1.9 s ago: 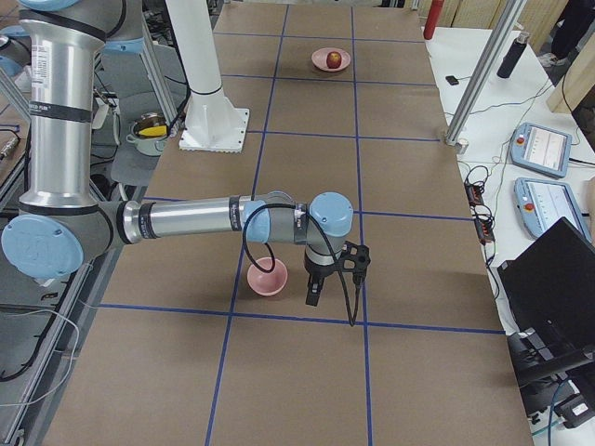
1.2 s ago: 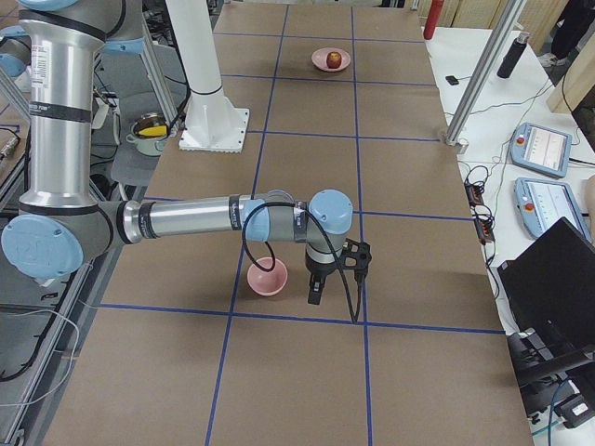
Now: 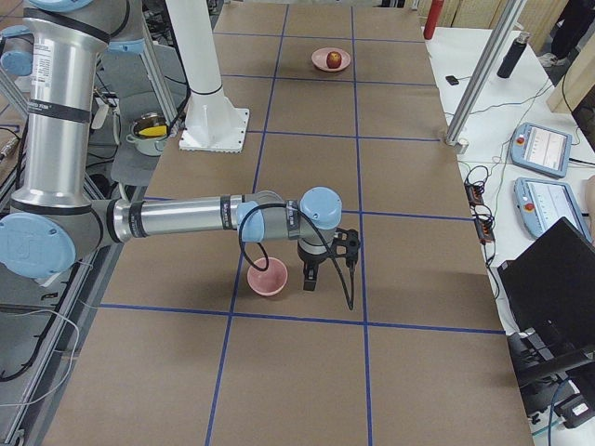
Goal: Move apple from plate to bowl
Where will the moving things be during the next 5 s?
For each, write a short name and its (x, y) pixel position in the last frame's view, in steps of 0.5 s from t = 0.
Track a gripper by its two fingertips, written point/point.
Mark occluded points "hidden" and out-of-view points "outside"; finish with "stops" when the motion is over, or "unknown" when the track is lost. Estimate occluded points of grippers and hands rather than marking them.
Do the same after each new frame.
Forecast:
pink bowl: (267, 276) (267, 276) (267, 276) (267, 276) (267, 276) (267, 276) (269, 264) (274, 242) (287, 221) (303, 201) (313, 188)
left gripper: (309, 290)/(310, 283) (295, 299)/(297, 291) (282, 308)/(284, 298) (272, 312)/(274, 302) (273, 306)/(274, 296) (273, 300)/(274, 290) (276, 285)/(277, 275) (280, 263)/(281, 254) (291, 241)/(292, 233) (306, 219)/(307, 212) (315, 204)/(316, 198)
right gripper: outside outside outside outside outside (339, 16)/(339, 11) (340, 24)/(340, 19) (340, 38)/(340, 33) (339, 49)/(339, 43) (338, 58)/(338, 52) (336, 61)/(336, 55)

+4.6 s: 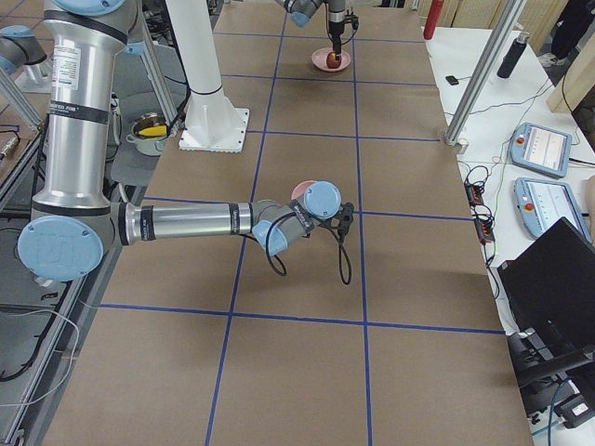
pink bowl: (308, 196) (315, 185) (322, 174) (331, 161) (340, 146) (346, 135) (347, 131) stops
red apple: (334, 59) (334, 59) (334, 59) (333, 55) (331, 47) (332, 44) (338, 48) (345, 53) (347, 56) (348, 59) (352, 68)
left gripper: (310, 213)/(311, 206) (318, 201)/(318, 195) (325, 189)/(326, 183) (334, 175)/(334, 169) (343, 159)/(343, 153) (349, 147)/(349, 141) (349, 143)/(349, 137) (349, 138)/(349, 133) (349, 138)/(349, 132) (350, 142)/(350, 134) (356, 149)/(357, 141)
right gripper: (337, 60)/(337, 54) (336, 62)/(336, 55) (334, 63)/(334, 57) (333, 59)/(333, 53) (332, 51)/(332, 44) (333, 47)/(333, 41) (340, 52)/(339, 45) (346, 56)/(345, 49) (349, 59)/(348, 52) (350, 62)/(350, 55) (353, 71)/(353, 65)

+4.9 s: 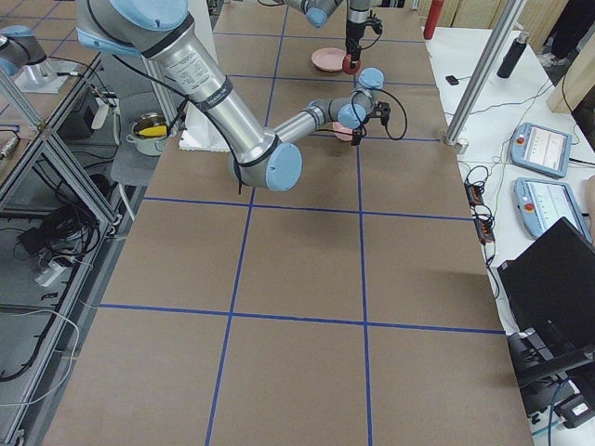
red apple: (351, 64) (352, 84) (353, 103) (351, 114) (348, 124) stops
left gripper: (355, 146)/(356, 138) (359, 161)/(361, 155) (363, 176)/(366, 170) (362, 181)/(366, 176) (362, 185)/(365, 180) (362, 186)/(365, 181) (361, 203)/(365, 199) (361, 221)/(365, 216) (359, 240)/(362, 235) (337, 271)/(339, 266) (318, 296)/(320, 290)
right gripper: (353, 68)/(352, 61) (354, 87)/(353, 80) (354, 106)/(354, 99) (352, 117)/(352, 110) (349, 127)/(349, 119) (349, 124)/(349, 116) (353, 87)/(353, 79) (358, 50)/(358, 43) (362, 16)/(362, 10) outside outside

